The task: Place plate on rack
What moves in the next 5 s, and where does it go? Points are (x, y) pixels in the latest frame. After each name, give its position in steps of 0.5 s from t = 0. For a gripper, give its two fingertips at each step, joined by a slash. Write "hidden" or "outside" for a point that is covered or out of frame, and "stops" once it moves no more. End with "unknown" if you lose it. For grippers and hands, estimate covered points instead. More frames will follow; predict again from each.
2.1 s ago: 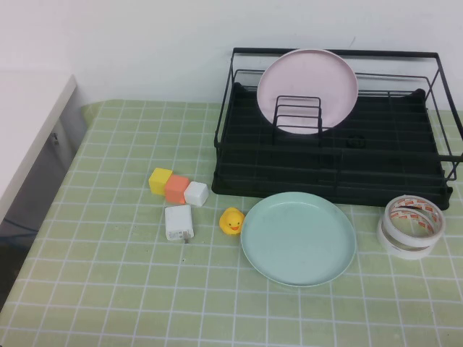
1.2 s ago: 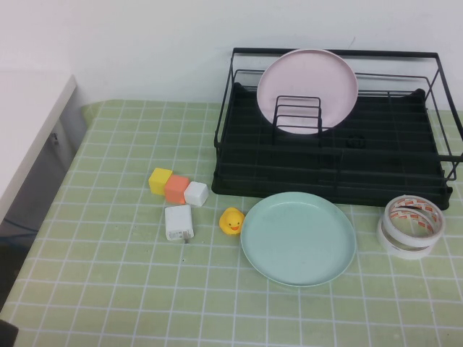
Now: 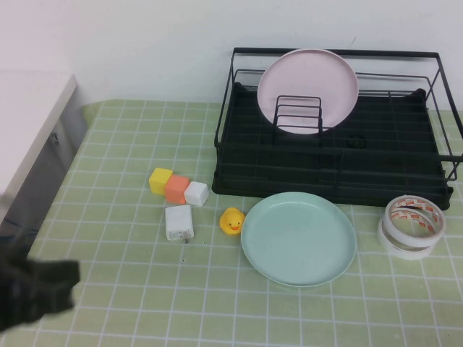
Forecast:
light green plate: (298, 239) (298, 239) (298, 239) (298, 239) (301, 242) (307, 251) (315, 256) (328, 247) (326, 240) (320, 232) (320, 231)
robot's left gripper: (77, 266)/(77, 266) (144, 253)/(144, 253) (239, 252)/(259, 256) (249, 251)/(273, 250) (248, 252)/(269, 250) (254, 262)/(268, 261) (270, 259)/(270, 259) (279, 247)/(279, 247) (249, 235)/(249, 235) (248, 228)/(249, 228) (248, 227)/(249, 227)
robot's right gripper: outside outside outside outside outside outside outside outside outside (374, 208)/(387, 200) (342, 229)/(346, 225)

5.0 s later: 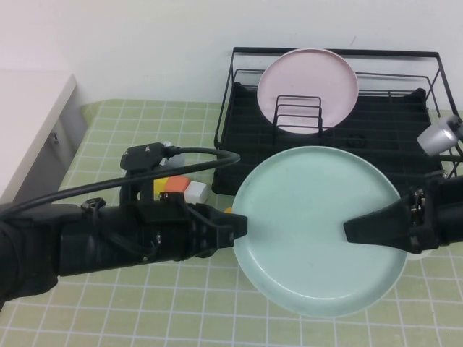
light green plate: (320, 231) (332, 179) (323, 110) (313, 40) (311, 61) (308, 83) (306, 100) stops
robot's left gripper: (248, 227)/(249, 227) (203, 199)/(220, 197) (154, 209)/(154, 209) (172, 311)/(172, 311) (172, 311)/(172, 311) (172, 312)/(172, 312) (175, 313)/(175, 313) (146, 287)/(146, 287) (41, 238)/(41, 238) (46, 272)/(46, 272) (51, 277)/(51, 277)
robot's right gripper: (342, 229)/(346, 225) (358, 174)/(364, 169) (346, 84)/(348, 76) (330, 35)/(333, 28) (325, 68)/(329, 62) (322, 78)/(326, 72) (321, 74)/(333, 60) (366, 28)/(372, 22) outside outside outside

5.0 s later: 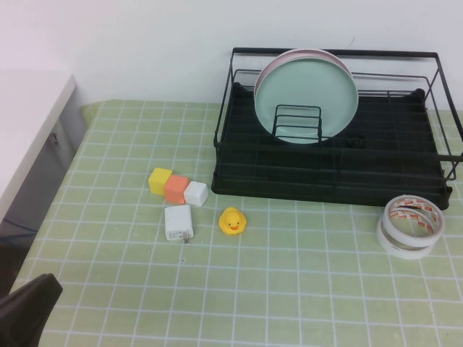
robot's left gripper: (51, 277)/(51, 277) (52, 278)/(52, 278) (59, 282)/(59, 282) (60, 283)/(60, 283) (60, 283)/(60, 283) (60, 283)/(60, 283) (60, 283)/(60, 283) (60, 283)/(60, 283) (29, 293)/(29, 293) (4, 323)/(4, 323) outside

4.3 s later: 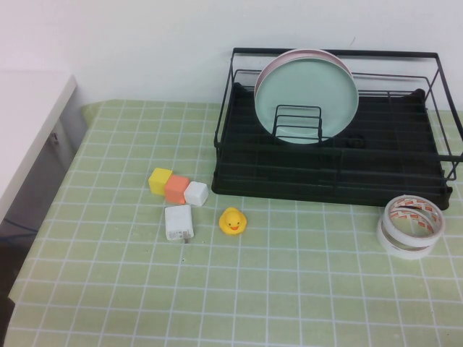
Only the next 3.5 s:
robot's left gripper: (2, 292)/(2, 292) outside outside stops

